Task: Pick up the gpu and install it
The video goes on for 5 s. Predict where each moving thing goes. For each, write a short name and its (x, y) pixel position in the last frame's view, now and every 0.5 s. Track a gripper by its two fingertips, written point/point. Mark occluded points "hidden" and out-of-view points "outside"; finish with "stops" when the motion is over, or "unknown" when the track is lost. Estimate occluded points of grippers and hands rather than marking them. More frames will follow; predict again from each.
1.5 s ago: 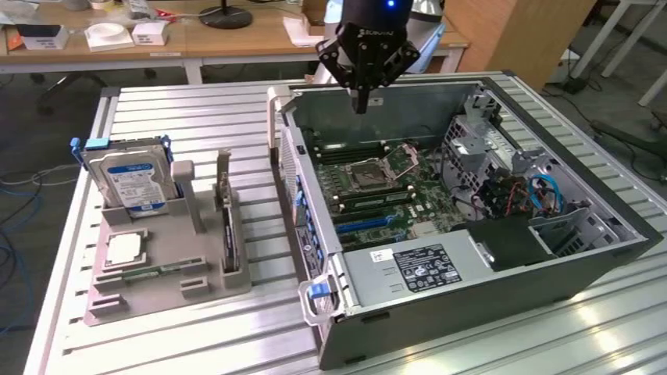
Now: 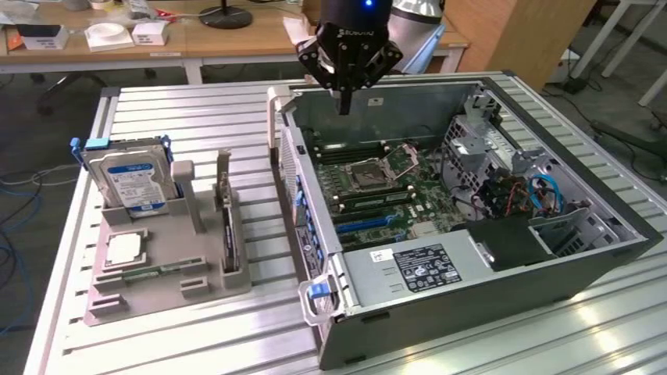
gripper: (340, 114)/(340, 114) (334, 115)/(334, 115) (329, 115)/(329, 115) (324, 116)/(324, 116) (318, 116)/(318, 116) (313, 117)/(313, 117) (308, 117)/(308, 117) (303, 117)/(303, 117) (299, 118)/(299, 118) (294, 118)/(294, 118) (290, 119)/(290, 119)

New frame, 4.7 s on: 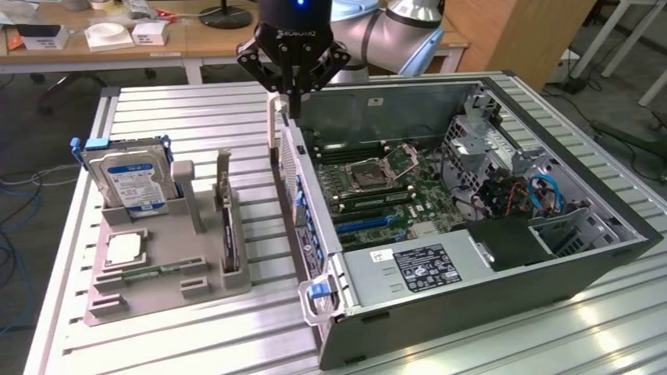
gripper: (292, 118)/(292, 118) (288, 119)/(288, 119) (283, 119)/(283, 119) (279, 120)/(279, 120) (274, 120)/(274, 120) (270, 121)/(270, 121) (265, 121)/(265, 121) (261, 121)/(260, 121) (256, 122)/(256, 122) (252, 122)/(251, 122) (247, 123)/(247, 123)

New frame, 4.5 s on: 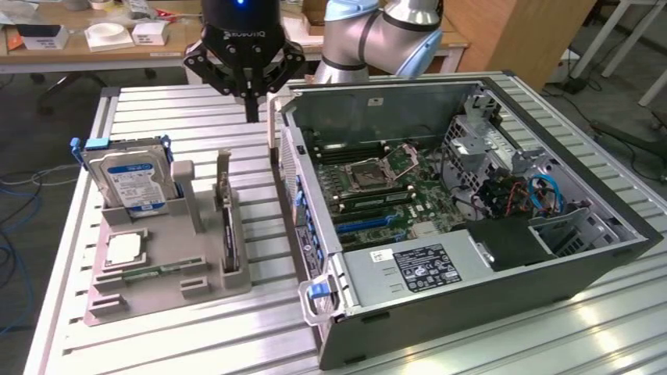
gripper: (252, 122)/(251, 122) (247, 123)/(247, 123) (243, 123)/(243, 123) (238, 124)/(238, 124) (232, 124)/(232, 124) (226, 125)/(226, 125) (221, 125)/(220, 125) (215, 126)/(215, 126) stops

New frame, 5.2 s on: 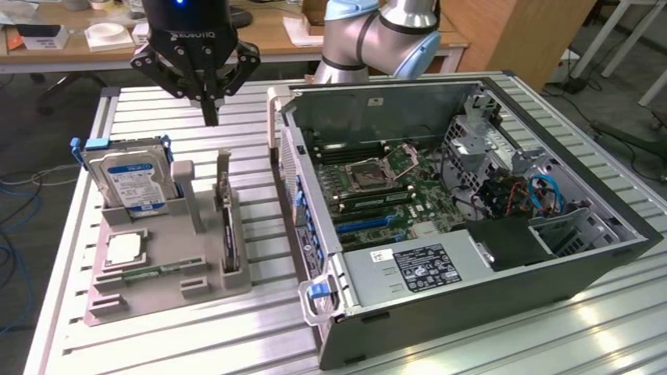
gripper: (213, 126)/(212, 126) (220, 126)/(205, 127) (226, 125)/(199, 127) (225, 125)/(198, 127) (225, 125)/(198, 128) (226, 129)/(199, 132) (226, 133)/(200, 136) (227, 136)/(200, 139) (227, 140)/(201, 143) (227, 143)/(201, 147) (229, 145)/(203, 149)

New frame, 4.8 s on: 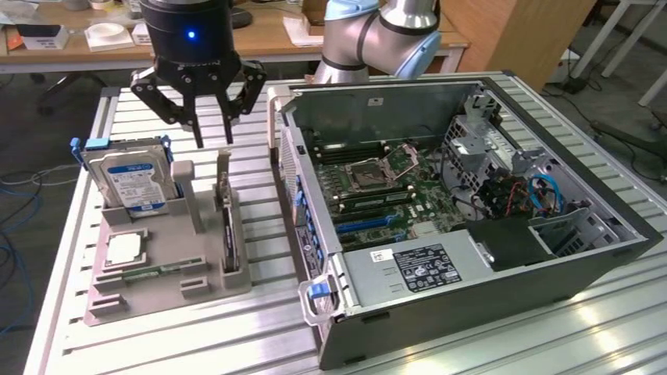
gripper: (228, 144)/(202, 148) (228, 146)/(203, 150) (228, 147)/(202, 151) (228, 149)/(202, 153) (228, 151)/(202, 155) (228, 155)/(202, 159) (229, 158)/(203, 162) (229, 161)/(203, 165) (229, 163)/(203, 167) stops

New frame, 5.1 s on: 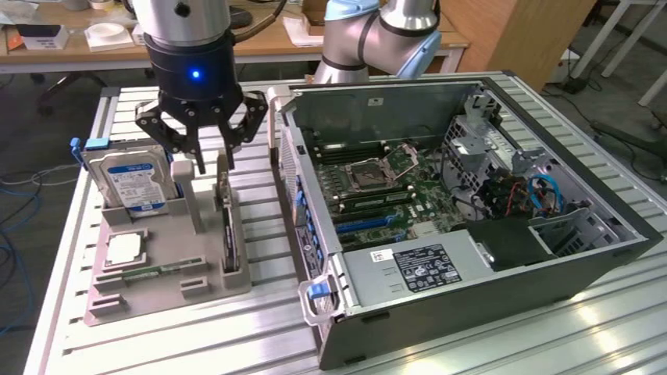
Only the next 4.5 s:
gripper: (230, 169)/(204, 173) (230, 171)/(205, 175) (230, 173)/(205, 178) (231, 176)/(205, 180) (231, 178)/(206, 182) (231, 180)/(206, 185) (232, 182)/(206, 187) (232, 185)/(207, 189) stops

